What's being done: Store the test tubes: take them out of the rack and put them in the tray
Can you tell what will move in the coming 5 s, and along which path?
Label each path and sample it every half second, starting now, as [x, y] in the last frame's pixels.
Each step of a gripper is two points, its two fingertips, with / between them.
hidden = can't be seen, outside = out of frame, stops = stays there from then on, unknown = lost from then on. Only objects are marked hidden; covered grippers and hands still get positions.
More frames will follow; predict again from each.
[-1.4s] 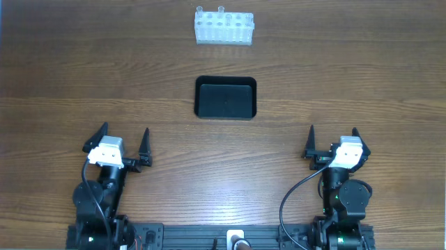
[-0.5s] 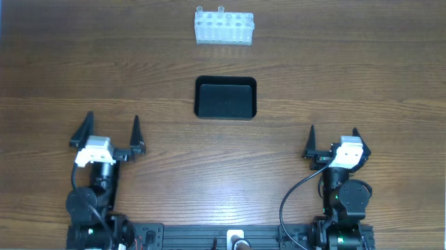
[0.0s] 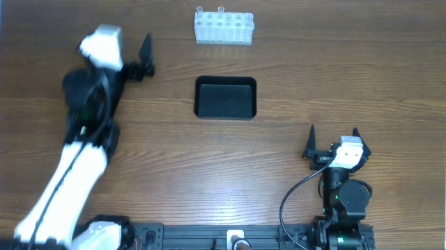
clear test tube: [200, 22] [200, 22] [200, 22] [200, 22] [200, 22] hidden hidden hidden hidden hidden [201, 49]
left gripper: [96, 29]/[150, 33] [130, 19]/[174, 22] [164, 8]/[197, 10] [184, 7]/[209, 8] [191, 10]/[208, 10] [195, 12]/[205, 12] [197, 13]/[204, 13] [195, 11]/[202, 11] [192, 7]/[199, 7] [188, 3]/[196, 4] [198, 38]/[207, 39]

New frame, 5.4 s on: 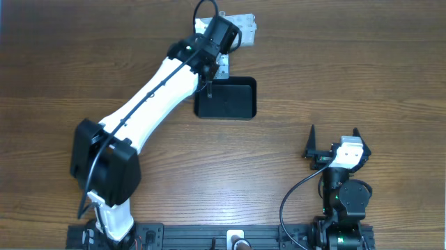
clear test tube: [210, 84] [209, 96] [207, 98] [206, 99] [204, 99] stops
left gripper: [206, 74]/[213, 75] [206, 86]/[213, 87] [204, 89]/[214, 90] [203, 79]/[216, 80] [203, 49]/[219, 51] [202, 20]/[222, 23] [207, 10]/[225, 13] [211, 11]/[226, 14] [214, 12]/[226, 14] [217, 13]/[225, 14] [218, 14]/[225, 15]

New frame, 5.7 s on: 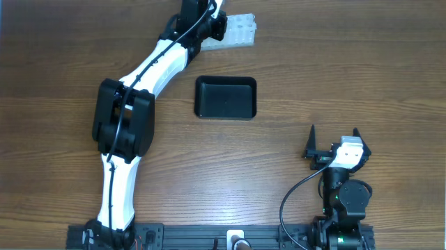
clear test tube: hidden hidden hidden [206, 52] [213, 83] [214, 91] [214, 98] stops
left gripper: [219, 15]/[226, 17] [213, 8]/[220, 9] [207, 0]/[215, 1] [203, 40]/[211, 41] [209, 73]/[217, 74] [210, 81]/[217, 82] [210, 88]/[219, 88] [208, 79]/[221, 81] [185, 42]/[208, 45] [88, 43]/[137, 47] [85, 86]/[133, 91]

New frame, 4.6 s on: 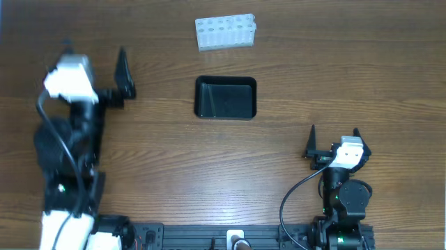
left gripper: [68, 43]/[123, 47] [89, 97]/[136, 102] [105, 119]/[146, 124] [108, 123]/[148, 128] stops
right gripper: [313, 125]/[355, 127] [313, 125]/[355, 127] [313, 125]/[355, 127] [313, 125]/[355, 127] [313, 125]/[355, 127] [312, 124]/[355, 126] [311, 122]/[354, 124] [295, 78]/[339, 78] [237, 47]/[279, 44] [207, 28]/[249, 24] [207, 24]/[244, 21]

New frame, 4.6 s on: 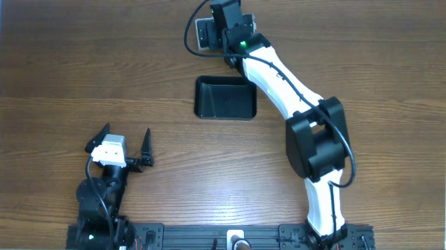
clear test tube: hidden hidden hidden hidden hidden hidden hidden hidden [224, 90] [221, 94] [219, 98]
right gripper: [203, 24]/[245, 21] [208, 24]/[243, 21] [214, 23]/[242, 20] [219, 22]/[239, 20] [226, 22]/[235, 21] [227, 22]/[235, 21] [225, 41]/[233, 40] [223, 60]/[230, 60] [220, 80]/[228, 80] [219, 83]/[229, 83] [218, 87]/[231, 86]

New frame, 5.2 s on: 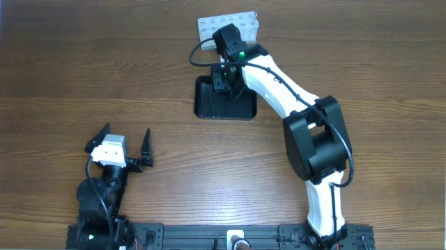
clear test tube: [253, 27] hidden hidden hidden hidden hidden hidden [238, 64] [230, 88] [230, 98] [231, 101]
right gripper: [218, 88]/[231, 87] [230, 56]/[247, 56] [242, 24]/[263, 24] [248, 17]/[261, 17] [251, 17]/[259, 17] [251, 9]/[259, 8] [248, 5]/[255, 5] [237, 44]/[244, 44] [227, 76]/[235, 76] [226, 89]/[235, 88] [224, 92]/[238, 92]

